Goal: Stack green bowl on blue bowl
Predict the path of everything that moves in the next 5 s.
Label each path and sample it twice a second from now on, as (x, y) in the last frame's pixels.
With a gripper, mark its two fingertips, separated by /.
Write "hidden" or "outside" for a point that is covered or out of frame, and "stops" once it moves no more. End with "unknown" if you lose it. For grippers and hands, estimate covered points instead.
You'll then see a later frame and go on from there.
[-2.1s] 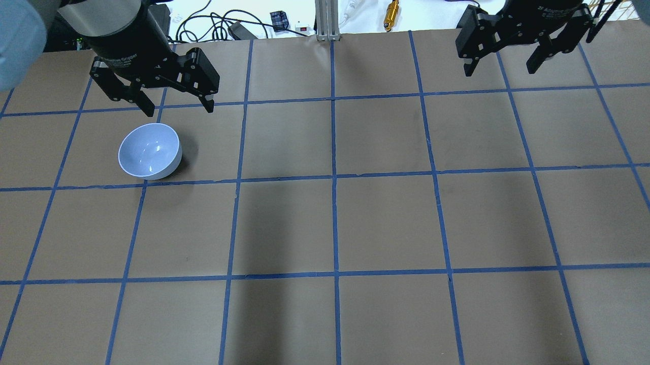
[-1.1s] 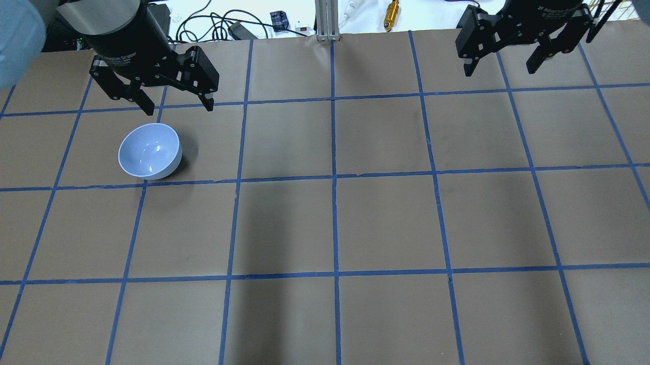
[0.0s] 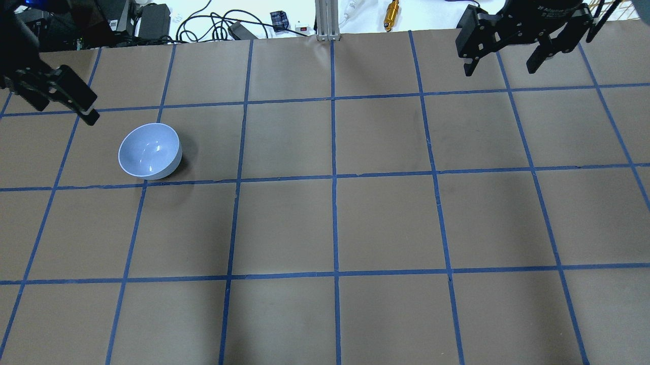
robot's left gripper: (47, 108)/(94, 121) outside/(0, 145) outside outside outside outside outside outside outside outside outside

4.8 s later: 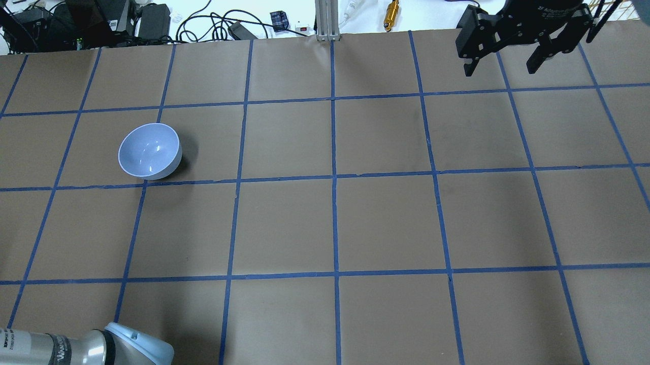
green bowl: hidden hidden hidden hidden hidden (17, 97) (82, 82) (115, 99) (139, 115) (151, 129) (153, 137)
robot's left gripper: outside outside outside outside outside outside (70, 115)/(69, 118) (105, 129)/(104, 131) (129, 145)/(128, 147) (144, 160)/(144, 162) (143, 166)/(143, 168)

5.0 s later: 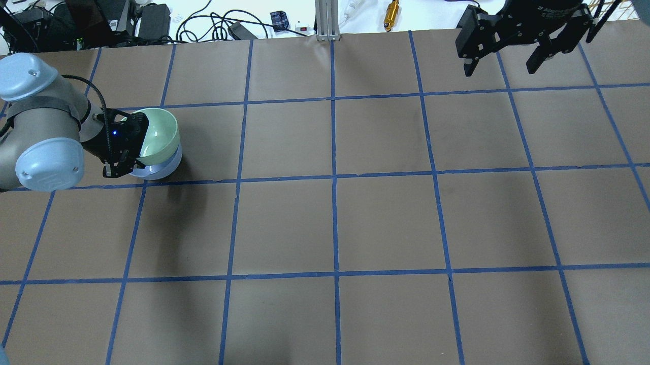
green bowl: (153, 137) (145, 141) (147, 145) stops
robot's left gripper: (144, 165)/(143, 167) (135, 170)/(134, 172) (137, 173)/(136, 175) (139, 174)/(138, 177) (134, 153)/(127, 181) (105, 130)/(101, 168) (70, 116)/(77, 156) (106, 101)/(140, 128) (156, 102)/(206, 111) (177, 105)/(230, 104) (174, 112)/(227, 108)

